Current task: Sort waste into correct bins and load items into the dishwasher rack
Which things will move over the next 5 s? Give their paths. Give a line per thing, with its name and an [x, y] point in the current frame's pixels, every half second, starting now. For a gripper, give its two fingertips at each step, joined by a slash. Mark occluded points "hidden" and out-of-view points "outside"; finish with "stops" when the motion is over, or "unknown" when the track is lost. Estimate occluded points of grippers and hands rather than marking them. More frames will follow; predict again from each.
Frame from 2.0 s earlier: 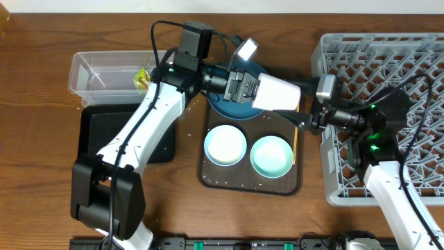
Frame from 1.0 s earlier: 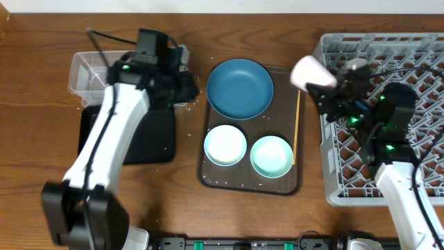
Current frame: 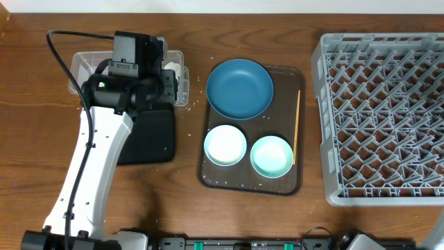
left gripper: [171, 81]/[171, 98] [171, 81]/[171, 98] [171, 81]/[171, 98] [171, 81]/[171, 98] [171, 81]/[171, 98] [171, 81]/[171, 98] [172, 82]/[172, 100] [179, 86]/[179, 103] stops
right gripper: outside outside outside outside [431, 123]/[443, 129] [428, 118]/[442, 125] [391, 96]/[395, 82] [367, 96]/[370, 79] [400, 101]/[409, 84] [423, 119]/[439, 132] [424, 119]/[441, 133]

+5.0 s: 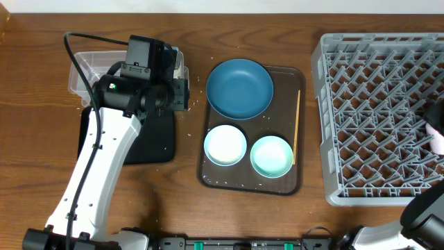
right gripper: [424, 119]/[441, 133] [423, 121]/[440, 134] [423, 122]/[439, 135] [430, 132]/[443, 137] outside [429, 132]/[443, 125] outside [428, 104]/[432, 92] [350, 101]/[348, 85] [289, 121]/[296, 118] [281, 140]/[288, 137]

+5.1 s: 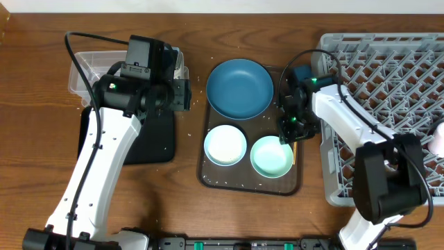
mint green bowl: [271, 156] [298, 105] [325, 55] hidden hidden hidden hidden hidden [436, 77] stops
dark blue plate: [240, 89] [240, 89] [240, 89] [240, 89] [240, 89] [240, 89] [240, 89] [240, 89] [240, 89] [240, 89] [247, 79]
right gripper: [282, 143]/[288, 139] [307, 104]/[313, 104] [332, 65]/[339, 69] [360, 61]/[367, 64] [390, 67]/[397, 66] [419, 72]/[426, 69] [412, 71]/[416, 62] [397, 69]/[397, 54] [336, 68]/[333, 52] [279, 74]/[282, 68] [272, 72]/[279, 73]

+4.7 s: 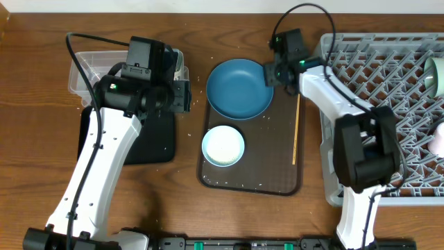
dark blue plate: [240, 89] [252, 73] [320, 51] [402, 29] hidden hidden [422, 56] [418, 59] [415, 62] hidden hidden
right gripper: [266, 78]/[273, 78] [275, 69]/[282, 70] [326, 57]/[334, 58] [394, 48]/[401, 49] [409, 56]/[417, 57] [410, 57]/[417, 58] [407, 58]/[415, 59] [399, 61]/[407, 62] [393, 64]/[402, 65] [366, 66]/[369, 56] [337, 69]/[333, 49]

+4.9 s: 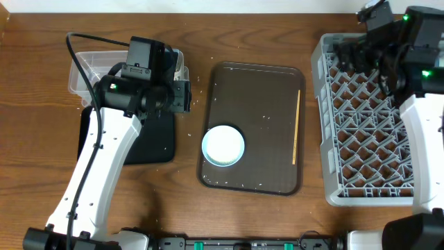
light blue bowl: [223, 146] [223, 146] [223, 146] [223, 146] [223, 146] [223, 146] [220, 144] [216, 143] [204, 138] [178, 129] [153, 121]
white rice: [223, 146] [223, 146] [223, 146] [223, 146] [223, 146] [223, 146] [220, 144] [216, 143] [203, 139] [176, 133] [148, 127]
left gripper: [184, 89]/[184, 106] [200, 107]/[206, 119] [216, 125]/[228, 132] [232, 143]/[250, 145] [232, 144]/[250, 147] [239, 147]/[246, 148] [236, 146]/[243, 147] [233, 144]/[240, 146] [218, 139]/[224, 141] [187, 126]/[189, 129] [156, 113]/[155, 118]
right gripper: [339, 67]/[336, 47] [327, 75]/[324, 55] [314, 82]/[312, 63] [302, 89]/[300, 71] stops

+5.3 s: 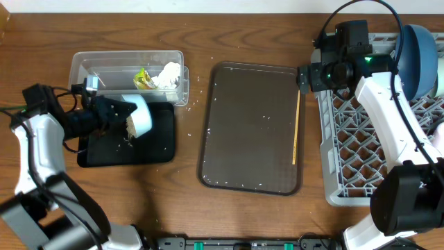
light blue bowl: [137, 115] [137, 115] [137, 114] [137, 115] [136, 115] [134, 115] [135, 116] [140, 114] [163, 114] [204, 115] [229, 111]
white rice: [132, 124] [131, 136] stops
left gripper: [137, 106]/[134, 111] [130, 105]/[127, 111] [128, 104]/[126, 110] [128, 105]/[126, 111] [127, 105]/[124, 111] [125, 105]/[122, 110] [126, 106]/[123, 111] [132, 105]/[130, 110] [160, 107]/[157, 112] [212, 112]/[207, 117] [242, 112]/[237, 117]

